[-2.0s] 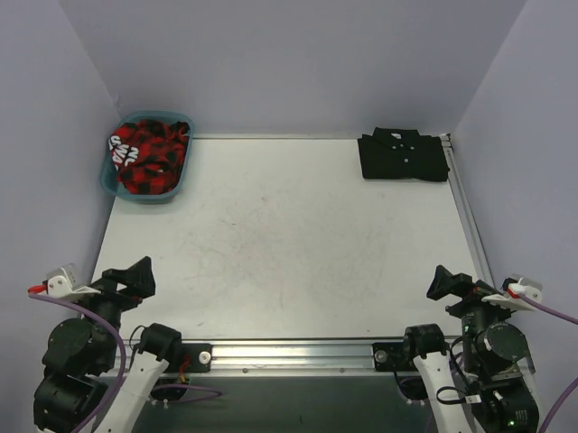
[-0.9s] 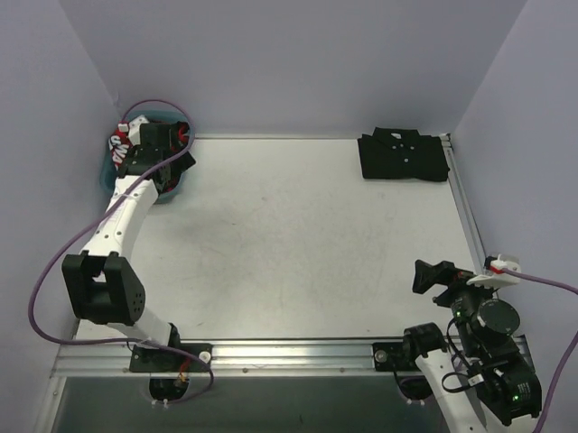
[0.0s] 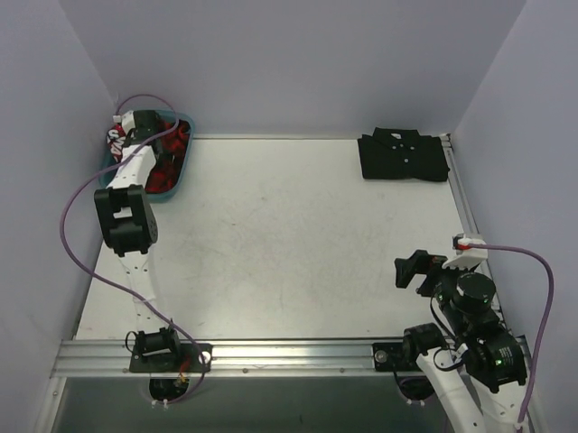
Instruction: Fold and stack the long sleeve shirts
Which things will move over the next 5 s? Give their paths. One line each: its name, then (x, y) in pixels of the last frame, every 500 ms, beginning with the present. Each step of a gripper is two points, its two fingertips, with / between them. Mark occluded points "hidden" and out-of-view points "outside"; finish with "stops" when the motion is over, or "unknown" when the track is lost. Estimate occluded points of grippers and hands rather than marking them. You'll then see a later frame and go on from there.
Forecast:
red and black plaid shirt: (149, 155) (197, 181) (258, 217) (295, 240) (295, 240) (299, 238) (313, 237) (300, 260) stops
robot's left gripper: (155, 160)/(155, 160) (218, 28)/(218, 28) (228, 179)/(251, 178) (204, 250)/(233, 244) (201, 260)/(226, 249) (221, 255)/(222, 254) (226, 219)/(226, 219) (195, 270)/(213, 258) (260, 230)/(283, 243) (302, 221)/(312, 240) (309, 238)/(309, 238)
robot's right gripper: (396, 259)/(433, 262) (406, 257)/(444, 258) (392, 268)/(427, 266) (354, 274)/(383, 274) (313, 303)/(339, 294) (329, 293)/(332, 292) (386, 261)/(389, 260) (360, 321)/(381, 308) (339, 274)/(362, 275) (330, 272)/(348, 281) (326, 271)/(339, 279)

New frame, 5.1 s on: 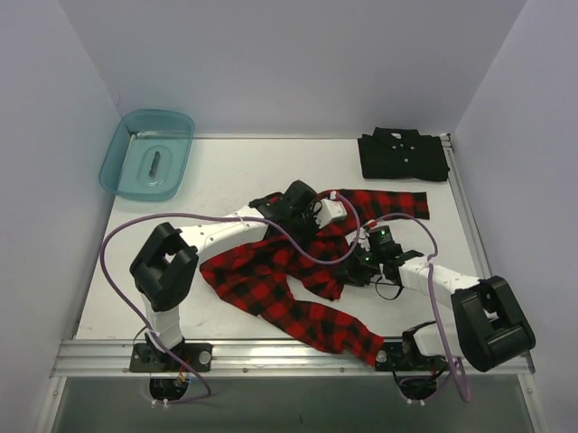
red and black plaid shirt: (298, 260) (287, 257) (292, 255) (294, 254) (295, 254) (296, 256) (296, 259) (296, 262) (294, 267) (289, 276) (288, 277)
robot's left gripper: (309, 237)/(309, 237) (258, 168)/(258, 168) (217, 135)/(232, 136) (207, 203)/(234, 200) (227, 237)/(248, 234) (213, 259)/(228, 254) (208, 282)/(226, 274) (227, 226)/(249, 220) (223, 246)/(241, 240) (211, 276)/(229, 266) (239, 196)/(264, 198)
robot's right gripper: (331, 276)/(337, 280) (352, 289)/(355, 290) (364, 299)/(371, 302) (361, 264)/(380, 270) (352, 240)/(367, 245) (372, 243)/(378, 247) (388, 238)/(400, 247) (392, 214)/(404, 222) (381, 230)/(390, 236) (388, 236)/(395, 240) (349, 228)/(371, 234)

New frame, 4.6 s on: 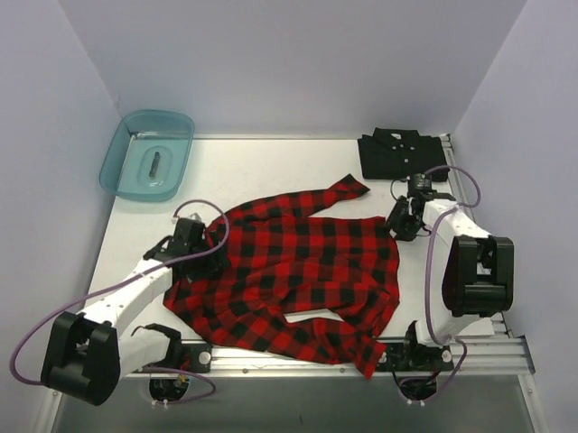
red and black plaid shirt: (288, 277) (288, 277) (288, 275) (288, 270) (288, 266) (287, 262) (285, 244) stops
robot's left gripper: (208, 272)/(230, 262) (250, 195)/(274, 200) (267, 203)/(278, 206) (236, 176)/(245, 176) (224, 174)/(253, 172) (214, 252)/(241, 247) (221, 215)/(247, 209) (282, 238)/(304, 258) (297, 263)/(310, 280) (304, 273)/(304, 273) (303, 311)/(303, 311)
robot's right gripper: (384, 232)/(394, 237) (341, 231)/(364, 236) (328, 251)/(351, 254) (335, 248)/(357, 253) (357, 222)/(377, 229) (361, 224)/(373, 228) (353, 189)/(369, 194) (366, 221)/(386, 228) (364, 238)/(382, 246) (360, 241)/(377, 249) (355, 215)/(370, 223)

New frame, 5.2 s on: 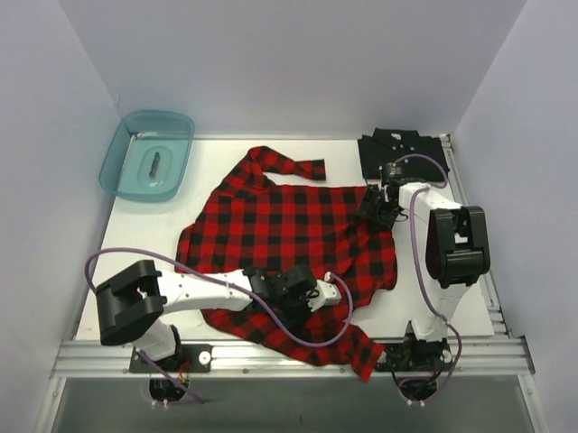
red and black plaid shirt: (286, 253) (289, 259) (289, 259) (286, 259) (275, 260) (275, 260) (275, 260) (284, 260) (285, 260) (286, 253) (286, 243)
robot's left gripper: (300, 330)/(300, 330) (264, 249)/(284, 257) (213, 246)/(231, 238) (207, 244)/(220, 235) (203, 242)/(225, 234) (282, 268)/(303, 279) (318, 291)/(335, 306) (332, 296)/(348, 311) (287, 243)/(310, 248) (212, 267)/(232, 258) (217, 236)/(236, 224)
robot's right gripper: (357, 221)/(373, 229) (369, 230)/(388, 239) (370, 280)/(386, 290) (389, 283)/(398, 299) (376, 259)/(394, 269) (337, 205)/(353, 206) (324, 206)/(339, 207) (330, 191)/(347, 195) (350, 202)/(374, 206) (362, 273)/(380, 277) (357, 236)/(374, 242)

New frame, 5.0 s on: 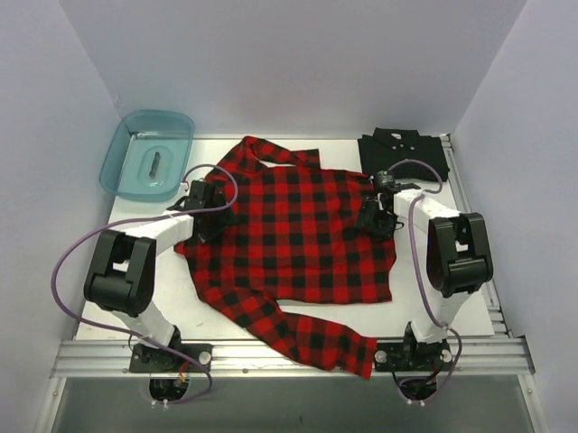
robot's left gripper: (217, 234)/(237, 223) (191, 260)/(211, 246) (193, 304)/(210, 290) (203, 301)/(211, 294) (209, 297)/(209, 297) (209, 291)/(209, 291) (203, 293)/(203, 293) (201, 282)/(201, 282) (202, 267)/(202, 267) (196, 256)/(214, 247) (175, 245)/(204, 235)
robot's right gripper: (357, 233)/(374, 240) (369, 255)/(391, 262) (374, 287)/(395, 299) (372, 297)/(390, 309) (378, 293)/(385, 298) (383, 293)/(385, 294) (390, 300)/(393, 302) (393, 282)/(395, 283) (385, 258)/(389, 259) (376, 241)/(396, 247) (320, 296)/(340, 282)

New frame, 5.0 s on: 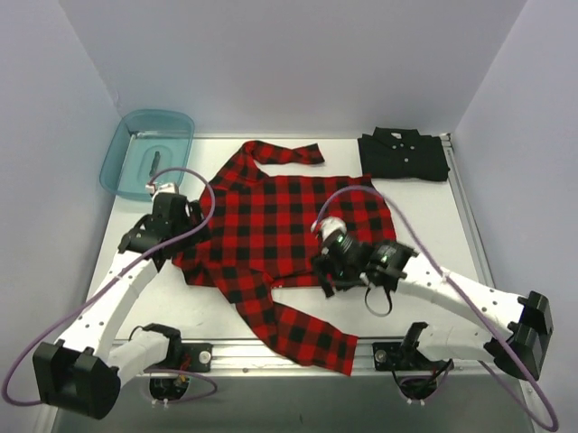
red and black plaid shirt: (284, 242) (284, 242) (284, 242) (284, 242) (284, 242) (285, 235) (286, 227) stops
robot's left gripper: (175, 244)/(205, 233) (157, 251)/(187, 241) (153, 251)/(184, 240) (153, 252)/(184, 240) (153, 252)/(183, 240) (152, 251)/(183, 240) (153, 251)/(183, 240) (162, 253)/(191, 242) (186, 273)/(210, 261) (187, 276)/(205, 262) (193, 284)/(197, 281)
robot's right gripper: (323, 288)/(344, 276) (286, 351)/(296, 333) (275, 362)/(280, 349) (275, 359)/(280, 347) (273, 356)/(278, 346) (279, 344)/(281, 341) (288, 218)/(291, 217) (307, 203)/(331, 199) (378, 255)/(399, 265) (380, 261)/(398, 274) (381, 266)/(390, 277)

